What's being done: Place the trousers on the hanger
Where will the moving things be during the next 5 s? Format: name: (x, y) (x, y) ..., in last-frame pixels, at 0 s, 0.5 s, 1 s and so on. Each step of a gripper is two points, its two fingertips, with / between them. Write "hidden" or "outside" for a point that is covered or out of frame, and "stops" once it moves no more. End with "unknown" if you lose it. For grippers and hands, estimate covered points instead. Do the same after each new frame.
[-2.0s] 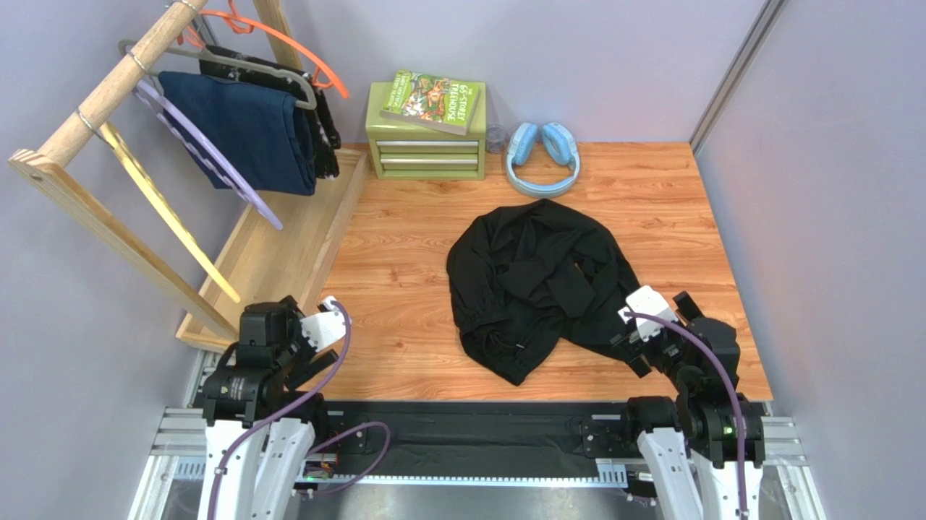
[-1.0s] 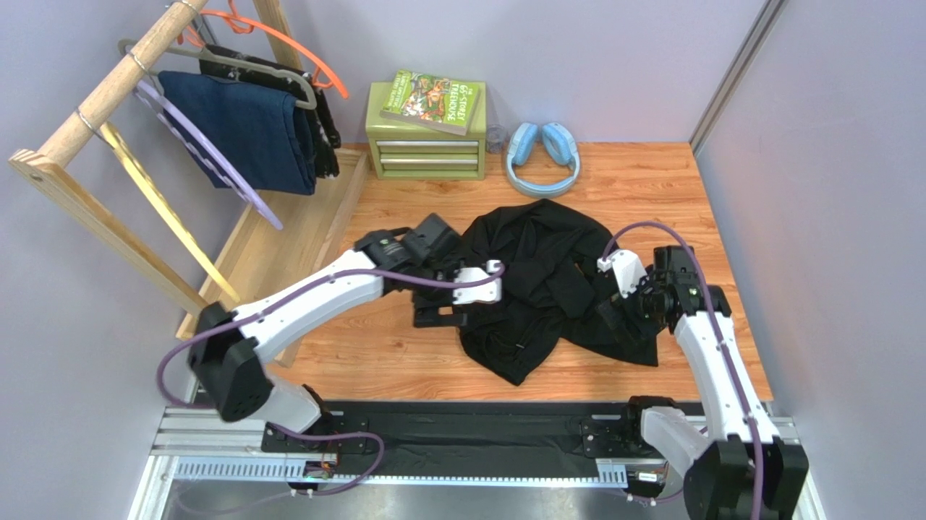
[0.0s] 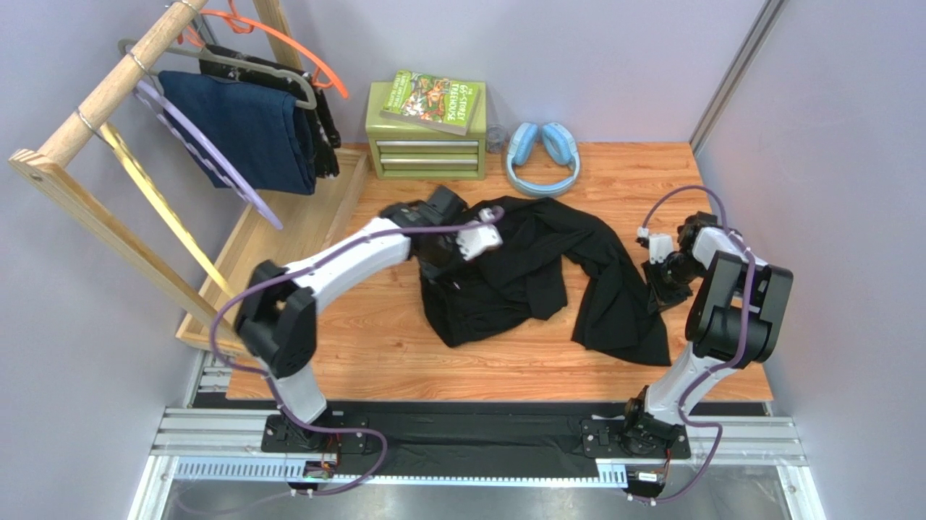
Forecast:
black trousers: (537, 277) (510, 284) (509, 280) (509, 280) (509, 279) (507, 272) (506, 272) (506, 272) (511, 275) (515, 277) (519, 279)
robot's left gripper: (442, 276)/(442, 276) (387, 239)/(387, 240) (380, 232)/(392, 250) (390, 262)/(400, 277) (366, 251)/(374, 260) (375, 248)/(387, 262) (372, 272)/(383, 285) (370, 288)/(374, 294) (353, 294)/(353, 294) (350, 274)/(356, 283) (363, 303)/(365, 314)
robot's right gripper: (651, 313)/(651, 313) (714, 251)/(717, 250) (689, 277)/(719, 266) (673, 312)/(698, 302) (682, 300)/(703, 293) (686, 306)/(706, 292) (688, 325)/(702, 309) (702, 311)/(702, 311) (721, 328)/(721, 328) (731, 280)/(731, 280) (706, 301)/(706, 301)

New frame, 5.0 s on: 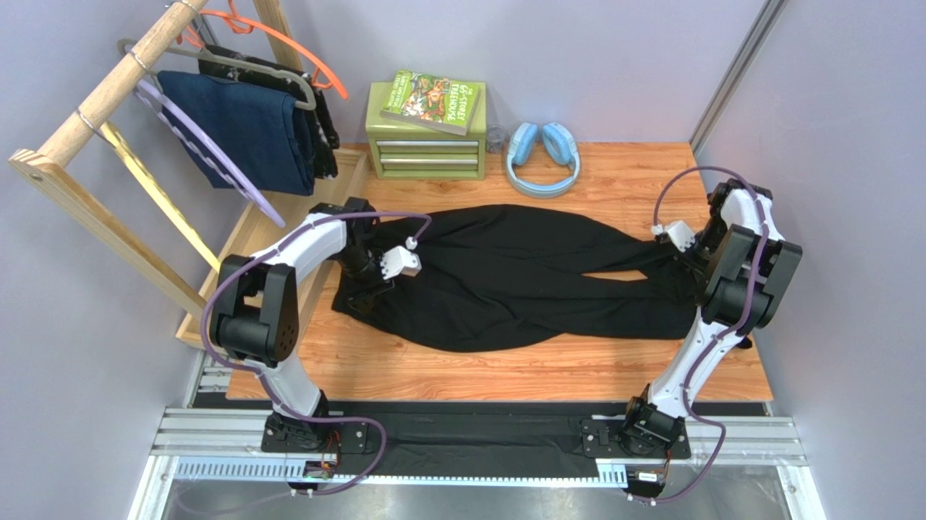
black trousers: (519, 279) (519, 295) (522, 296) (523, 295) (529, 292) (530, 289) (530, 290) (523, 305) stops
robot's left gripper: (365, 300)/(367, 313) (330, 327)/(330, 327) (340, 293)/(342, 306) (360, 290)/(363, 303) (363, 291)/(364, 295) (364, 292)/(364, 294) (362, 319)/(362, 320) (330, 323)/(330, 325) (373, 255)/(377, 265) (388, 243)/(396, 255) (391, 244)/(399, 255)
robot's right gripper: (706, 299)/(706, 299) (711, 323)/(711, 323) (698, 306)/(718, 288) (716, 323)/(739, 310) (738, 301)/(738, 301) (725, 286)/(740, 275) (684, 336)/(690, 331) (682, 367)/(692, 359) (695, 287)/(712, 277) (675, 269)/(697, 255) (691, 246)/(715, 230)

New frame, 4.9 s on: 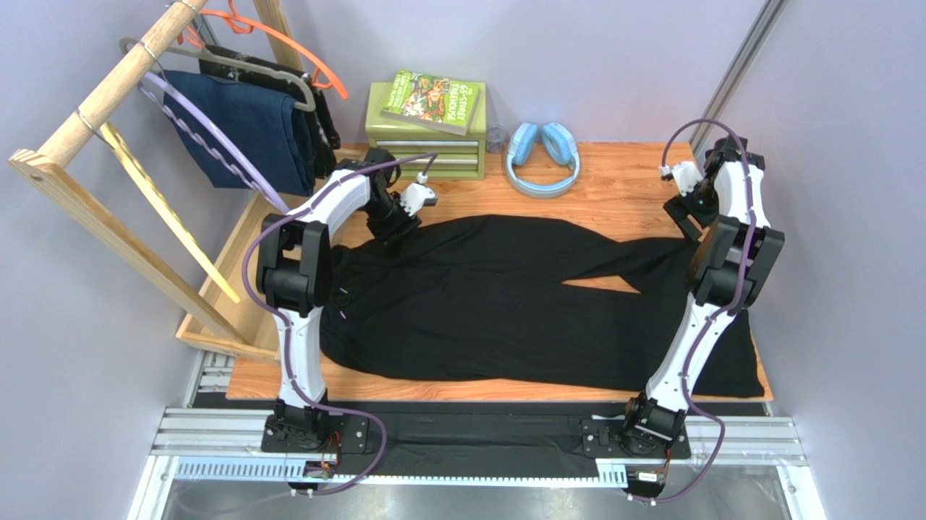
robot's left gripper: (391, 244)/(399, 255) (389, 242)/(397, 253) (389, 248)/(389, 248) (371, 228)/(371, 228) (374, 226)/(374, 226) (381, 207)/(381, 207) (374, 207)/(381, 216) (374, 209)/(384, 221) (374, 207)/(386, 220) (376, 218)/(387, 230) (382, 201)/(394, 213)
robot's right gripper: (691, 245)/(715, 229) (694, 255)/(706, 245) (705, 244)/(705, 244) (731, 245)/(735, 241) (711, 246)/(730, 229) (672, 252)/(685, 241) (676, 240)/(700, 221) (686, 211)/(711, 193) (682, 216)/(703, 200) (686, 221)/(688, 219) (687, 222)/(687, 222)

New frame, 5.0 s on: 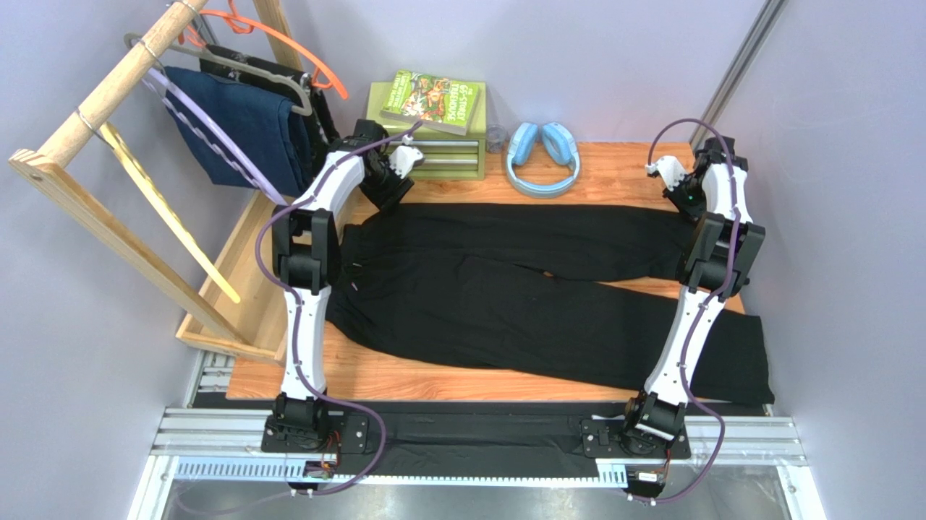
purple hanger: (214, 137) (217, 136) (208, 140) (199, 149) (224, 135) (221, 135) (222, 133) (233, 120) stops
robot's left gripper: (382, 201)/(394, 213) (394, 214)/(394, 214) (384, 206)/(384, 206) (360, 254)/(360, 254) (358, 293)/(358, 293) (368, 250)/(368, 250) (367, 278)/(367, 278) (362, 293)/(362, 293) (354, 311)/(355, 312) (375, 263)/(381, 279) (377, 282)/(386, 297)
robot's right gripper: (687, 222)/(687, 222) (686, 224)/(686, 224) (708, 215)/(708, 215) (723, 294)/(723, 294) (695, 344)/(695, 344) (714, 285)/(714, 285) (734, 313)/(734, 313) (724, 331)/(724, 331) (723, 350)/(726, 345) (715, 318)/(730, 304) (723, 348)/(742, 334)

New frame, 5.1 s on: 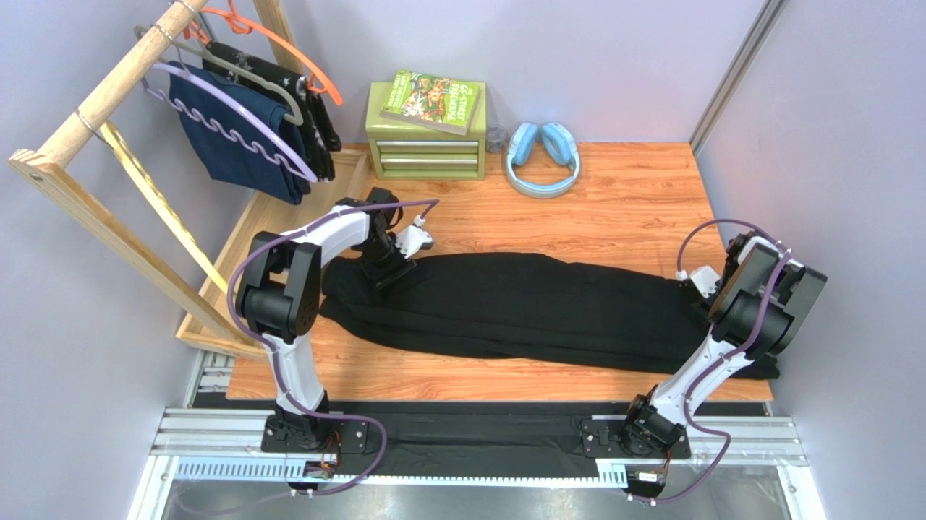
black trousers: (538, 309) (546, 306) (544, 303) (532, 298) (532, 299) (532, 299) (527, 295) (527, 295) (526, 295) (529, 293) (540, 280)
robot's left gripper: (378, 282)/(388, 297) (399, 259)/(407, 272) (389, 268)/(394, 275) (365, 272)/(375, 283) (376, 264)/(385, 274) (392, 274)/(395, 277) (379, 266)/(379, 266) (369, 266)/(369, 266) (370, 267)/(370, 267) (382, 265)/(389, 271) (388, 266)/(397, 273)
robot's right gripper: (729, 350)/(748, 336) (725, 325)/(750, 309) (710, 315)/(735, 305) (709, 291)/(733, 285) (709, 320)/(749, 322) (710, 320)/(751, 323) (711, 318)/(753, 321) (706, 315)/(746, 322) (705, 323)/(727, 328) (729, 296)/(729, 296) (703, 240)/(703, 240)

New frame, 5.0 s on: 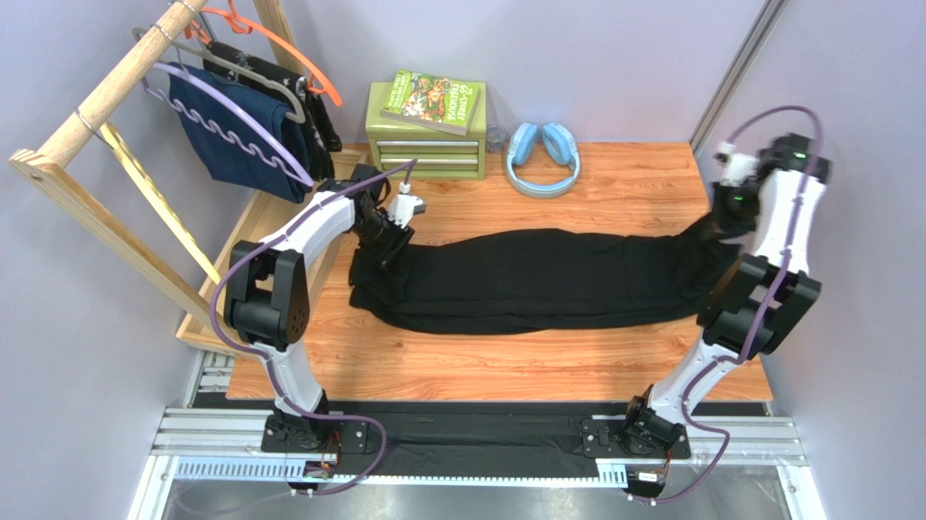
black trousers: (541, 280) (518, 283) (541, 285) (578, 290) (567, 289) (553, 288) (547, 287) (543, 287) (537, 287) (531, 288) (506, 289)
robot's left gripper: (388, 266)/(397, 273) (372, 275)/(383, 281) (375, 275)/(386, 280) (392, 274)/(402, 279) (424, 277)/(431, 279) (442, 286)/(444, 287) (442, 288)/(443, 288) (430, 291)/(437, 293) (440, 251)/(449, 261) (473, 286)/(479, 298) (429, 280)/(436, 292)
robot's right gripper: (703, 240)/(703, 240) (525, 269)/(525, 269) (565, 286)/(565, 286) (600, 284)/(600, 284) (549, 263)/(549, 263) (501, 258)/(501, 258) (463, 261)/(463, 261) (445, 260)/(461, 267) (555, 237)/(565, 240) (596, 293)/(611, 296) (581, 304)/(600, 306)

